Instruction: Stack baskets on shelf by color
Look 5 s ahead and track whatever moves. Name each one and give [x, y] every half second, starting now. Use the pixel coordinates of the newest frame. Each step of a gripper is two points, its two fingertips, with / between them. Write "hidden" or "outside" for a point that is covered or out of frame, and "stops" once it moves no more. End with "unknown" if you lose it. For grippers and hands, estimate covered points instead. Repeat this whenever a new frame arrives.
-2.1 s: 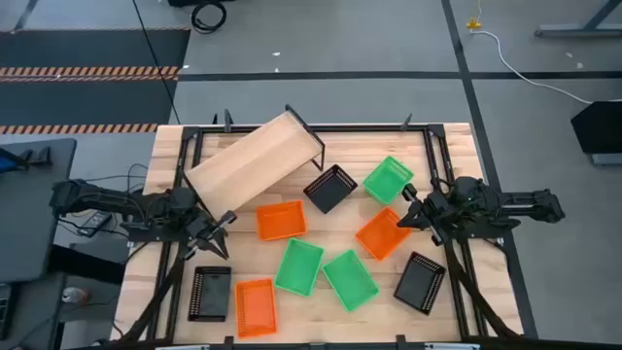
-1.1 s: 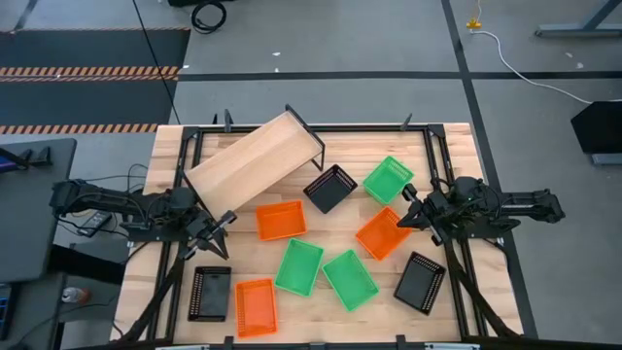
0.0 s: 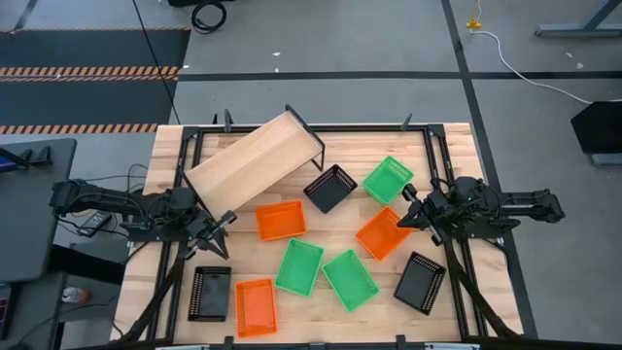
wooden shelf: [255, 163] [267, 164] stops
orange basket: [281, 220] [281, 220] [281, 220] [281, 220] [281, 220] [281, 220] [281, 220] [281, 220] [301, 215] [291, 181] [299, 156]
robot's left gripper: [229, 257]/[228, 258] [244, 237]/[243, 239] [244, 237]/[242, 239] [243, 215]/[242, 218] [278, 213]/[276, 226] [284, 230]/[283, 245] [274, 231]/[275, 244] [275, 238]/[275, 238] [290, 233]/[290, 233] [268, 193]/[268, 193] [280, 160]/[280, 160]
robot's right gripper: [398, 225]/[397, 224] [398, 225]/[397, 224] [398, 225]/[397, 224] [405, 220]/[404, 219] [396, 192]/[396, 189] [395, 173]/[397, 165] stops

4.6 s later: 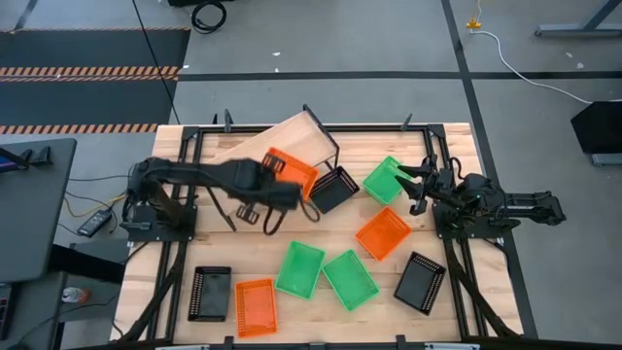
orange basket: [289, 174] [301, 151] [306, 140] [307, 136] stops
robot's left gripper: [268, 187]/[268, 187] [284, 154]/[284, 154] [280, 138]/[280, 139] [282, 139]/[281, 139] [289, 129]/[286, 134] [285, 124]/[280, 133] [277, 182]/[277, 192] [268, 269]/[269, 281] [228, 316]/[230, 328] [212, 316]/[215, 335] [212, 315]/[216, 331]
robot's right gripper: [395, 175]/[398, 166] [395, 175]/[398, 166] [395, 178]/[397, 169] [394, 180]/[395, 171] [393, 182]/[394, 173] [393, 182]/[394, 173] [404, 174]/[405, 165] [407, 172]/[408, 163] [406, 173]/[405, 164] [406, 174]/[405, 165] [406, 181]/[404, 172]

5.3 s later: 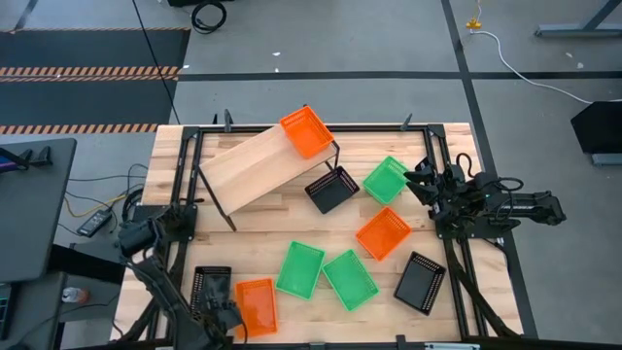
black basket: [210, 294] [211, 294] [229, 258] [259, 195] [270, 151] [274, 152] [275, 153] [275, 153] [275, 154] stops
robot's left gripper: [211, 311]/[214, 326] [217, 320]/[217, 321] [232, 288]/[232, 288] [273, 220]/[273, 220] [279, 171]/[279, 171] [283, 172]/[283, 173] [283, 172]/[286, 176] [283, 163]/[288, 170] [276, 175]/[280, 182] [276, 175]/[280, 180] [282, 176]/[283, 176]

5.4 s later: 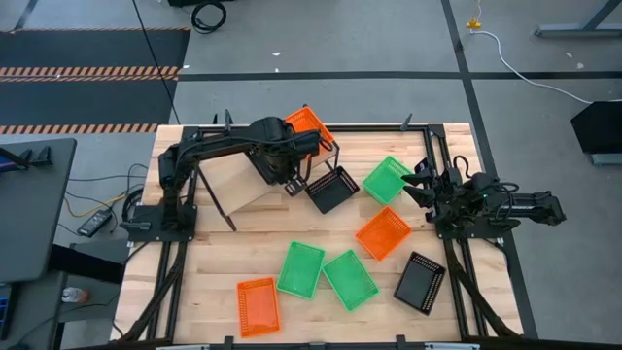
green basket: [300, 270] [300, 270] [300, 270] [300, 270] [300, 270] [301, 265] [296, 236] [278, 181] [249, 164] [236, 178] [233, 177]
robot's left gripper: [283, 177]/[284, 179] [285, 169]/[289, 175] [296, 229]/[297, 238] [298, 284]/[297, 295] [296, 289]/[293, 300] [295, 282]/[295, 290] [301, 262]/[301, 262] [296, 206]/[296, 206] [255, 192]/[255, 192] [240, 204]/[240, 204] [242, 200]/[243, 200]
robot's right gripper: [404, 186]/[402, 176] [404, 186]/[402, 176] [404, 186]/[402, 176] [403, 186]/[401, 177] [399, 186]/[397, 178] [398, 190]/[396, 182] [398, 190]/[396, 181] [398, 191]/[395, 183] [397, 198]/[393, 189] stops

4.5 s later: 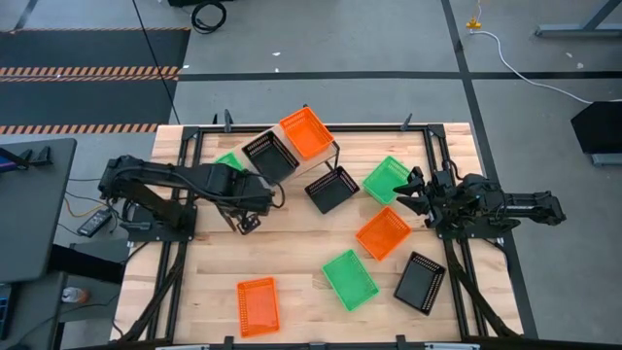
orange basket: [259, 307] [259, 307] [259, 307] [259, 307] [259, 307] [259, 307] [257, 301] [277, 284] [302, 270] [320, 260] [339, 286]
robot's left gripper: [240, 204]/[240, 204] [242, 200]/[243, 200] [240, 200]/[243, 205] [256, 208]/[259, 214] [270, 294]/[272, 300] [266, 334]/[268, 344] [261, 316]/[265, 330] [278, 313]/[278, 313] [300, 298]/[299, 298] [306, 284]/[306, 284] [313, 304]/[313, 304]
robot's right gripper: [397, 197]/[393, 189] [397, 197]/[393, 189] [397, 197]/[393, 189] [397, 198]/[394, 190] [396, 200]/[392, 192] [395, 200]/[392, 193] [395, 201]/[391, 193] [395, 201]/[392, 193] [407, 215]/[402, 205] [384, 227]/[378, 217] [379, 278]/[369, 271]

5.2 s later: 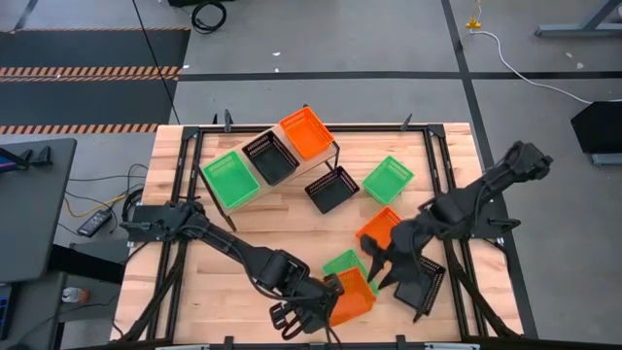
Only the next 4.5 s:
orange basket: [345, 297] [350, 300] [353, 293] [346, 263] [340, 183] [313, 132] [305, 122] [308, 121] [307, 126] [306, 131]
robot's left gripper: [319, 313]/[319, 313] [323, 317]/[323, 317] [333, 303]/[329, 306] [325, 258]/[318, 272] [308, 265]/[305, 279] [301, 260]/[302, 271] [301, 263]/[302, 272] [301, 263]/[302, 273] [301, 263]/[302, 273] [307, 264]/[308, 274]
robot's right gripper: [380, 292]/[370, 285] [382, 306]/[372, 300] [376, 312]/[375, 312] [363, 283]/[363, 283] [345, 211]/[345, 211] [316, 163]/[316, 163] [308, 148]/[308, 147] [315, 146]/[315, 146] [315, 149]/[313, 146] [309, 149]/[306, 139]

